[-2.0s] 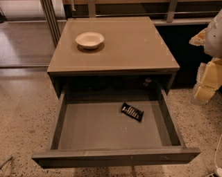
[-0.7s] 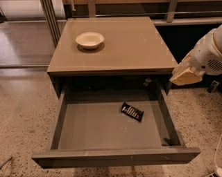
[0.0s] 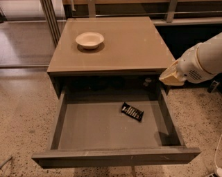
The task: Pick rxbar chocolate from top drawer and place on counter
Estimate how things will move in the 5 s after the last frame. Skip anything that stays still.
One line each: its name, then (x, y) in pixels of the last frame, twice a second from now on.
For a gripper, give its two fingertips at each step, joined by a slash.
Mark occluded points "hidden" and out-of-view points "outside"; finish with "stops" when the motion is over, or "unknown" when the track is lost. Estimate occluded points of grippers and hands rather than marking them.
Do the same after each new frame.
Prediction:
robot gripper with yellow fingers: (160, 79)/(162, 74) (159, 82)/(162, 77) (158, 91)/(160, 87) (152, 99)/(154, 96) (147, 108)/(149, 104) (143, 114)/(145, 110) (140, 116)/(142, 112) (138, 115)/(140, 111) (135, 114)/(137, 110) (129, 119)/(138, 105) (127, 123)/(140, 101)

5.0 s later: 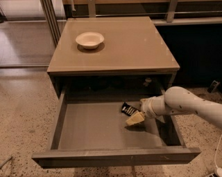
black rxbar chocolate bar: (132, 112) (132, 112) (132, 111) (133, 111) (132, 112) (131, 109) (130, 100) (127, 90) (130, 81) (131, 69) (133, 58)
robot gripper with yellow fingers: (127, 123)/(140, 101) (126, 121)/(139, 102) (127, 118)/(138, 101) (129, 114)/(135, 104) (128, 115)/(134, 105) (127, 112)/(132, 102) (126, 103)/(128, 93) (124, 94)/(126, 83) (126, 85)/(128, 73) (127, 73)/(130, 61) (129, 62)/(133, 52)

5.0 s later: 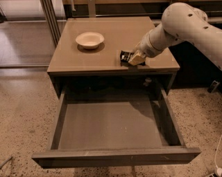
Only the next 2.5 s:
black rxbar chocolate bar: (133, 58) (133, 56) (132, 55) (131, 54) (128, 54) (127, 56)
robot gripper with yellow fingers: (129, 62)/(133, 52) (130, 60)/(134, 49) (129, 58)/(134, 48) (127, 58)/(133, 48) (125, 57)/(130, 47) (122, 60)/(134, 39)

